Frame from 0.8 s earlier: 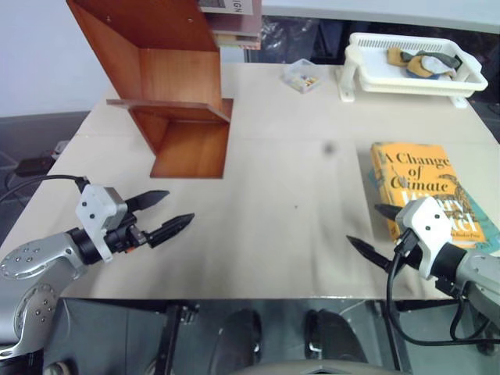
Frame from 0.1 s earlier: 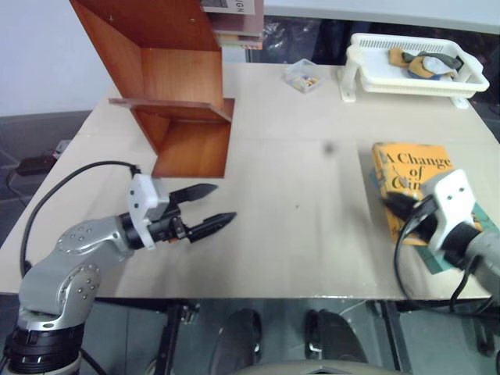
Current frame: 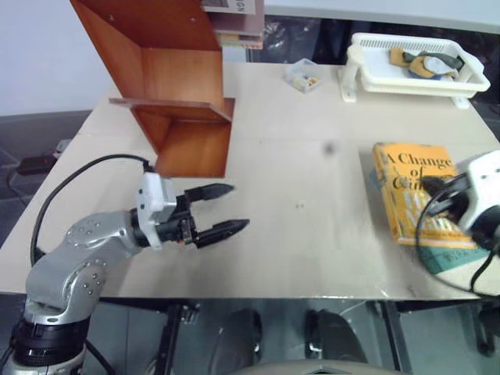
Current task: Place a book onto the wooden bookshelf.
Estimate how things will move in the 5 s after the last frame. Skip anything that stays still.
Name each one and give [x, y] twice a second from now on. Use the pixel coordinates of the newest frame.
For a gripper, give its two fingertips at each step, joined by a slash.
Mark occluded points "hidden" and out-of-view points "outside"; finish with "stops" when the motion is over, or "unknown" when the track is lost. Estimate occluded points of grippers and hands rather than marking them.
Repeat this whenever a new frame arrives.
orange book: [426, 195] [416, 193] [407, 191] [383, 189] [370, 187] [370, 187] [370, 187] [366, 187] [368, 187] stops
teal book: [448, 213] [437, 211] [426, 209] [399, 207] [384, 206] [386, 207] [388, 207] [385, 206] [387, 207] stops
left gripper: [235, 187]/[250, 221] [252, 186]/[261, 223] [269, 184]/[273, 226] [265, 186]/[270, 228] [259, 187]/[265, 227] [261, 181]/[269, 216] [262, 175]/[273, 205] [270, 168]/[281, 196] [303, 179]/[309, 181] [320, 191]/[341, 179] [329, 189]/[344, 179]
right gripper: [422, 179]/[420, 182] [437, 186]/[437, 189] [452, 192]/[453, 195] [437, 183]/[438, 186] [426, 173]/[427, 175] [418, 183]/[407, 196] [411, 194]/[386, 217] [391, 212]/[359, 239] [400, 216]/[362, 250] [395, 198]/[355, 227] [395, 196]/[356, 225]

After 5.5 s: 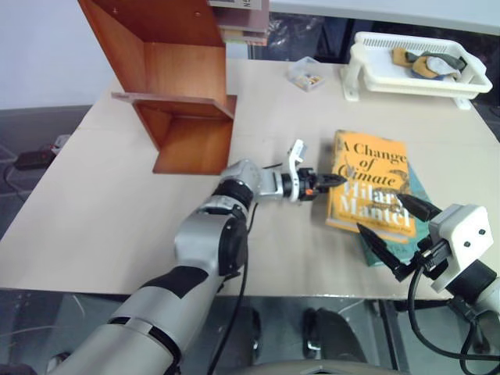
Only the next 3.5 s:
orange book: [371, 185] [341, 150] [332, 112] [271, 60] [192, 81] [164, 90] stops
left gripper: [337, 187]/[348, 180] [310, 159]/[317, 154] [287, 123]/[291, 139] [255, 50]/[255, 72] [177, 69]/[179, 88] [156, 78]/[158, 95] [155, 75]/[163, 114] [136, 78]/[171, 119]
right gripper: [396, 195]/[356, 223] [393, 197]/[356, 226] [390, 186]/[356, 217] [385, 144]/[356, 184] [373, 134]/[349, 174] [361, 123]/[339, 164] [359, 105]/[335, 148] [345, 140]/[321, 180]

